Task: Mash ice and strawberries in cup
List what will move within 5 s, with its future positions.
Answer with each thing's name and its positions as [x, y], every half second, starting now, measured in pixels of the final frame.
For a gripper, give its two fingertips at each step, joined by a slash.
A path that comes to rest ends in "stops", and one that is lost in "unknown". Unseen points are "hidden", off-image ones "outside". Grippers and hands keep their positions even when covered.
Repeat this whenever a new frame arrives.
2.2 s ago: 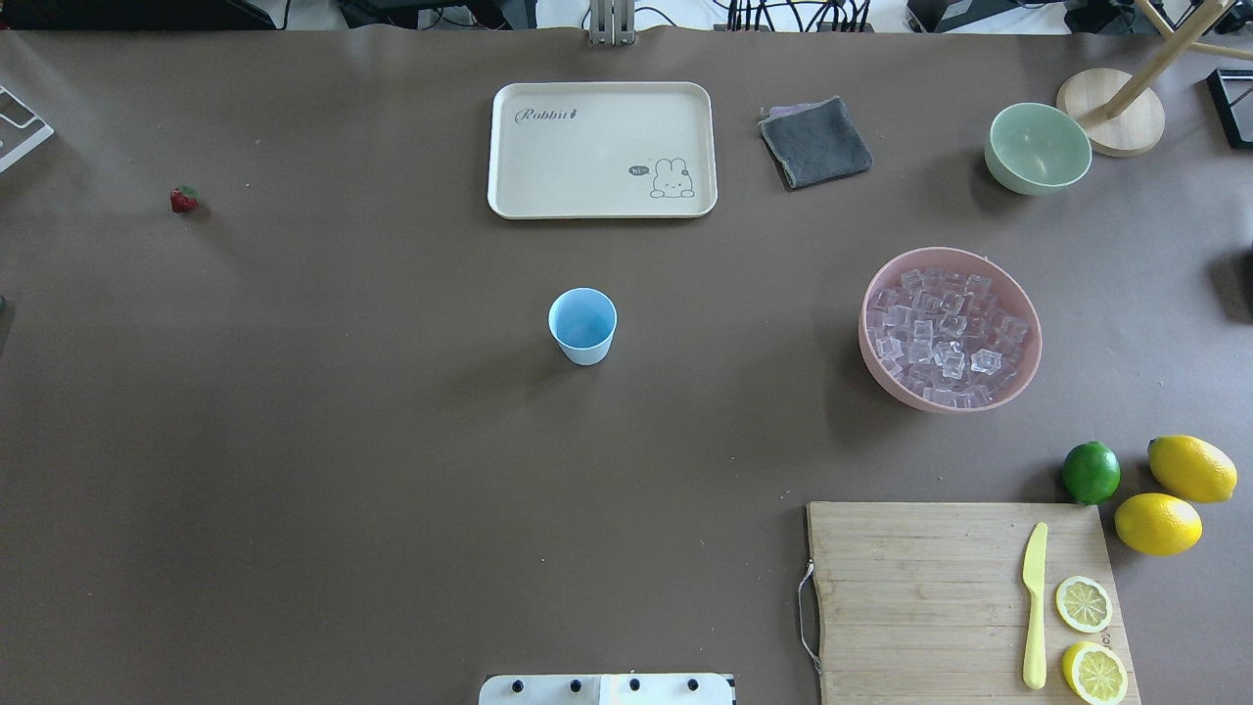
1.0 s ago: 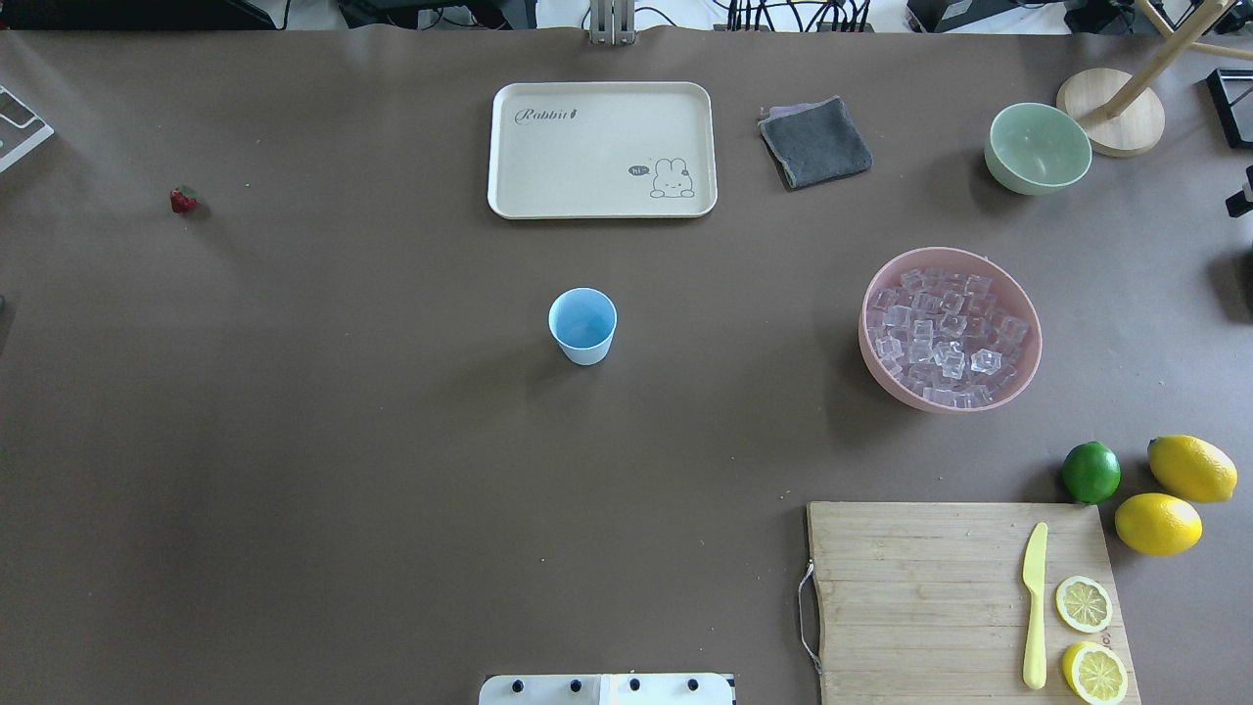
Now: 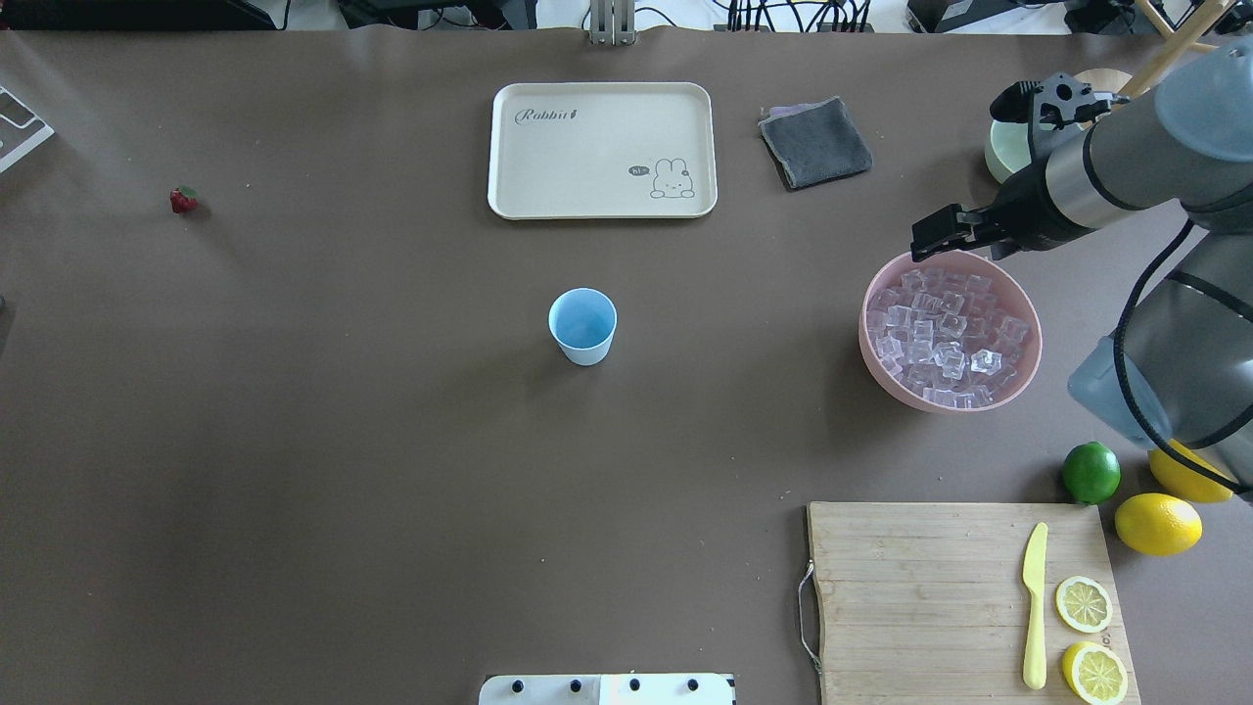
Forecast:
clear ice cube: [948, 356] [948, 356] [948, 356] [948, 356] [949, 363] [947, 358] [944, 351] [853, 288] [728, 292] [607, 299] [582, 312]
robot's right gripper: [913, 254]/[986, 252] [904, 306]/[969, 303] [914, 347]/[955, 342] [930, 345]/[964, 336] [927, 356]/[963, 346] [934, 359]/[958, 353] [920, 337]/[943, 331] [838, 279]/[861, 274] [676, 275]/[700, 275] [578, 289]/[602, 291] [566, 296]/[590, 298]

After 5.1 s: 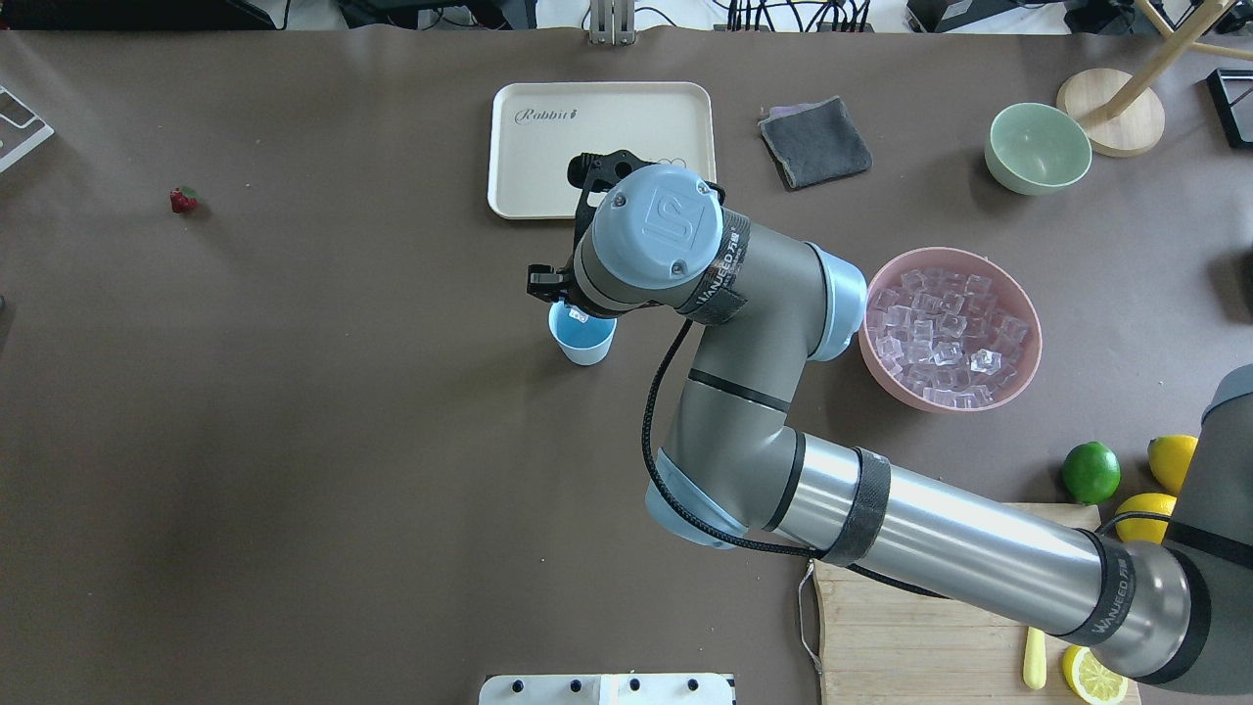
clear ice cube: [580, 313] [582, 337] stops
clear ice cube: [985, 362] [985, 362] [985, 362] [985, 362] [985, 362] [985, 362] [985, 362] [985, 369] [953, 356] [770, 317] [604, 310]
robot's right gripper: [565, 297]/[590, 299] [567, 301]/[640, 305] [774, 300]/[845, 289] [959, 311]/[1031, 292] [946, 330]/[1019, 312] [943, 347]/[1010, 330] [957, 360]/[1005, 347] [960, 365]/[986, 357] [937, 349]/[962, 342] [757, 302]/[785, 299] [580, 303]/[609, 303]

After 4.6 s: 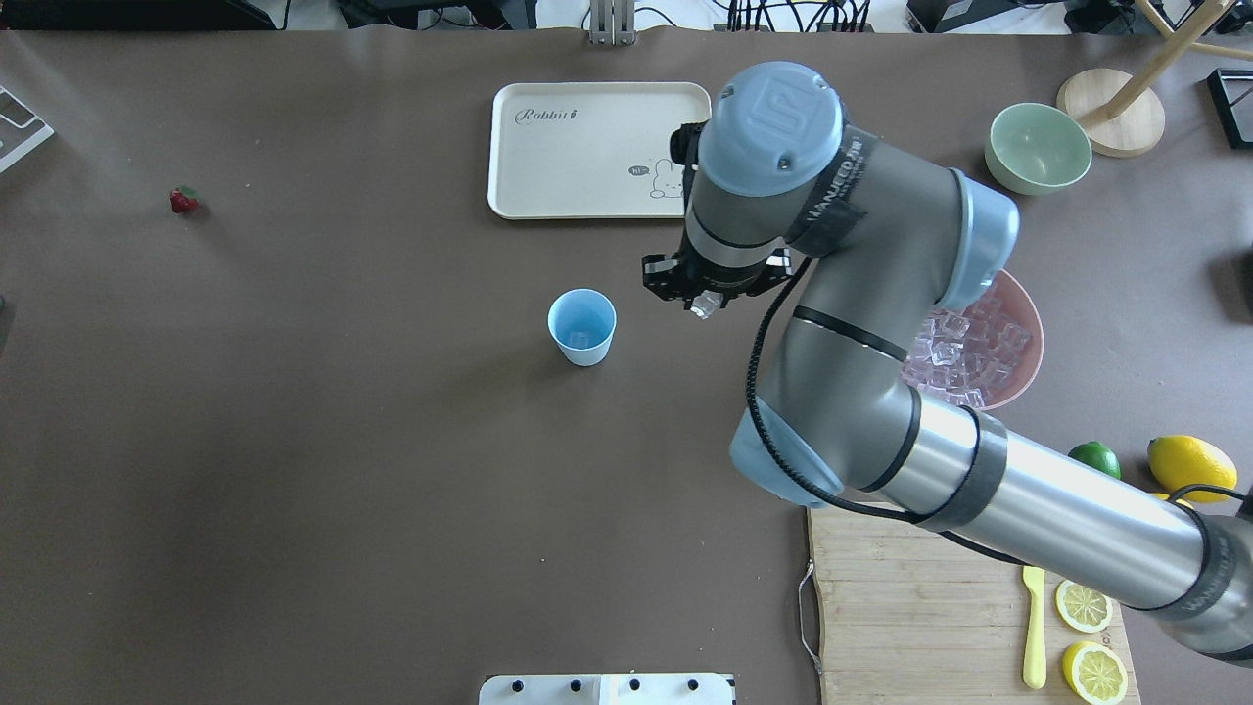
clear ice cube: [705, 304] [587, 314] [586, 328] stops
robot's right gripper: [691, 300]/[720, 299] [568, 302]/[596, 302] [566, 311]/[611, 312] [679, 316]/[757, 312] [841, 321]/[920, 305] [884, 328]/[963, 311] [902, 325]/[976, 310] [910, 320]/[972, 306] [896, 329]/[958, 314] [897, 337]/[953, 323] [911, 339]/[939, 331]

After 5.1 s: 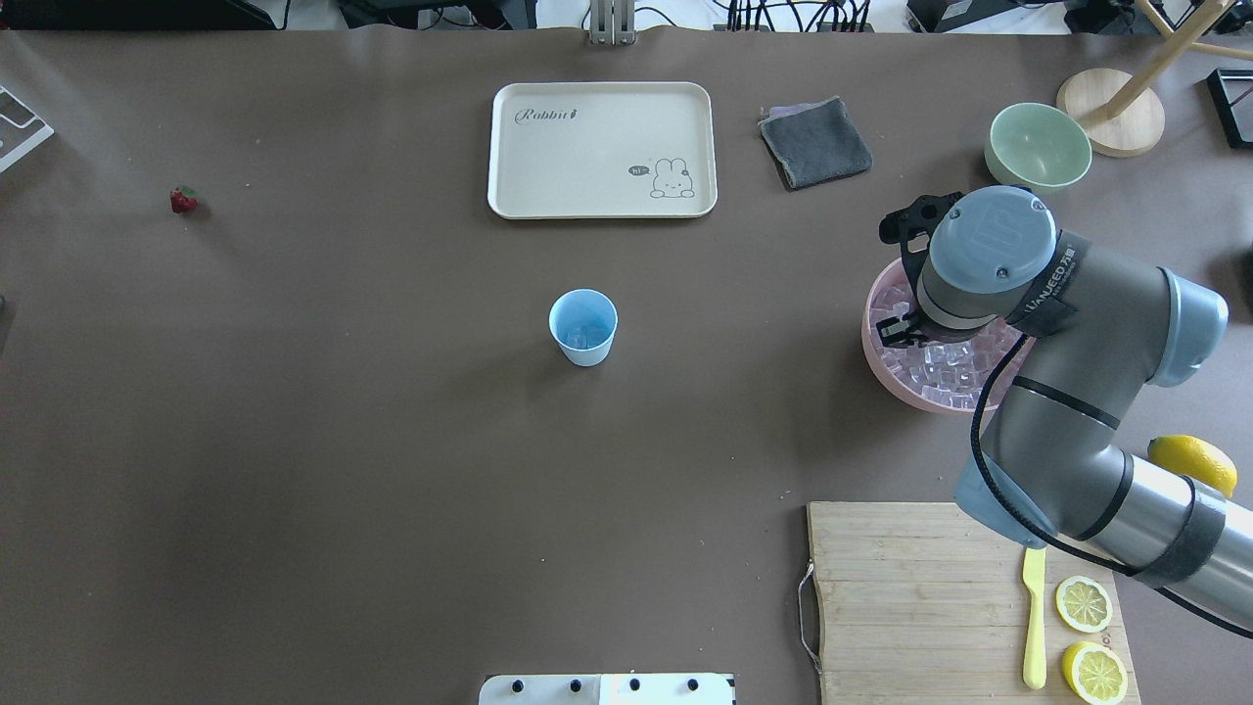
clear ice cube: [918, 341] [915, 325] [831, 287] [662, 302] [605, 309] [583, 317] [583, 330] stops
robot's left gripper: outside outside outside outside outside outside outside outside outside outside/[62, 138] [84, 101]/[159, 111]
robot's right gripper: [910, 339]/[939, 330] [909, 323]/[927, 318] [816, 285]/[835, 281] [618, 303]/[637, 302] [572, 309]/[592, 309] [568, 300]/[587, 301] [564, 298]/[583, 298] [565, 301]/[643, 302] [719, 225]/[799, 223] [954, 144]/[1034, 132] [1198, 106]/outside

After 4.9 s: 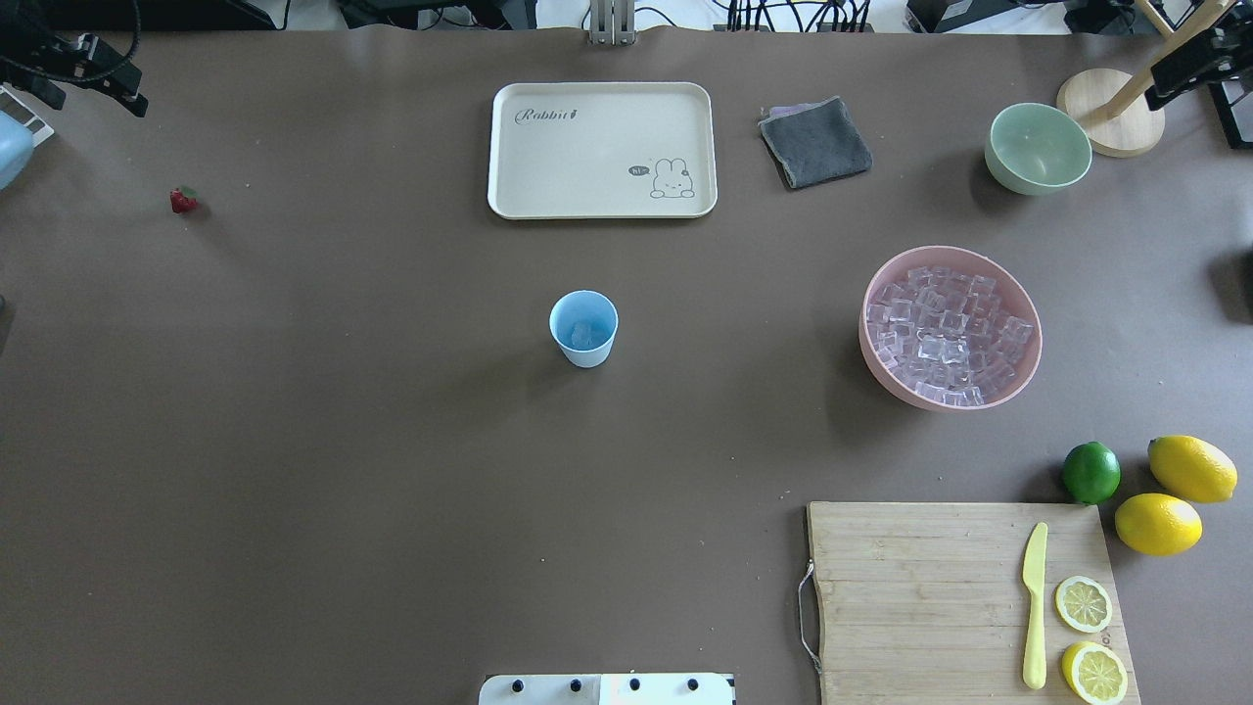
robot's left gripper: [69, 103]/[144, 111] [146, 129]/[216, 142] [141, 149]/[211, 160] [135, 164]/[204, 176] [131, 173]/[200, 185] [135, 182]/[202, 195] [146, 184]/[212, 198] [151, 185]/[215, 198] [149, 190]/[210, 204] [160, 200]/[207, 210] [179, 201]/[201, 205]
robot's right gripper: [1158, 104]/[1244, 87] outside outside outside outside outside outside outside outside outside outside

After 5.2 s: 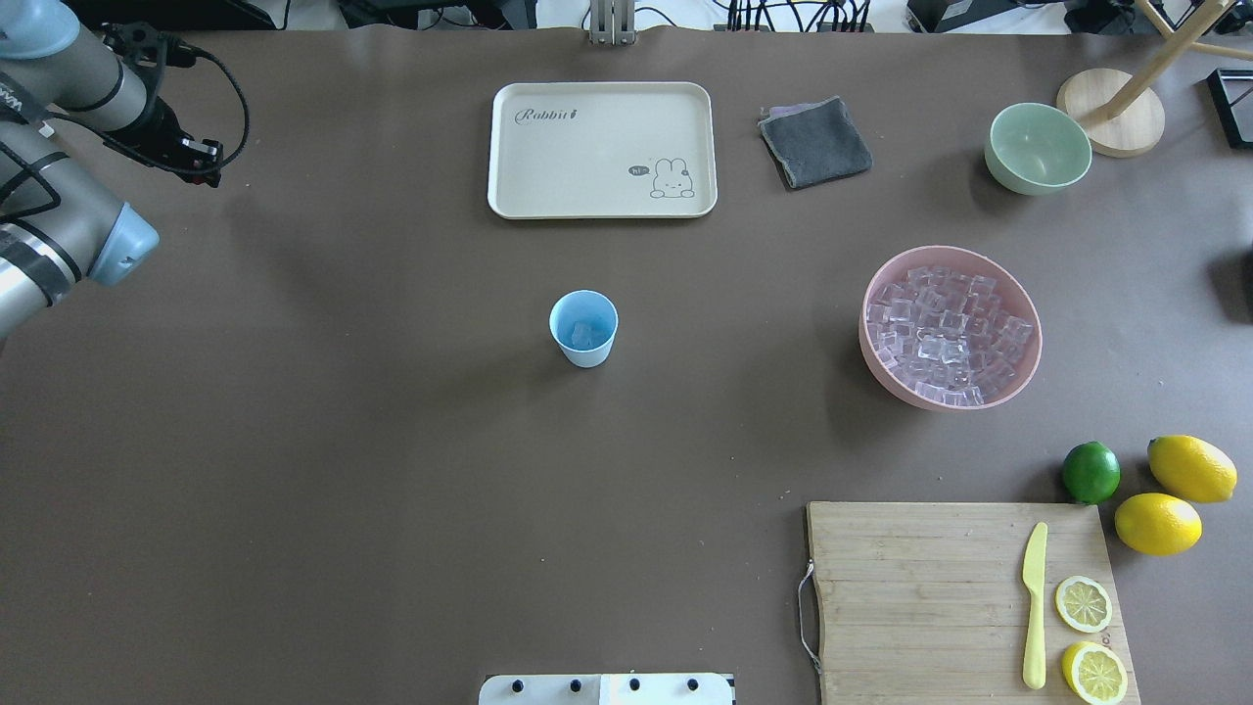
red strawberry: [196, 172] [310, 158] [467, 222] [569, 293] hidden [587, 343] stops
robot's left gripper: [195, 178]/[217, 183] [304, 156]/[327, 156] [467, 224]/[490, 219] [566, 299]/[590, 292] [579, 329]/[603, 323] [531, 328]/[601, 310] [286, 277]/[358, 264] [19, 249]/[96, 248] outside outside outside/[0, 350]

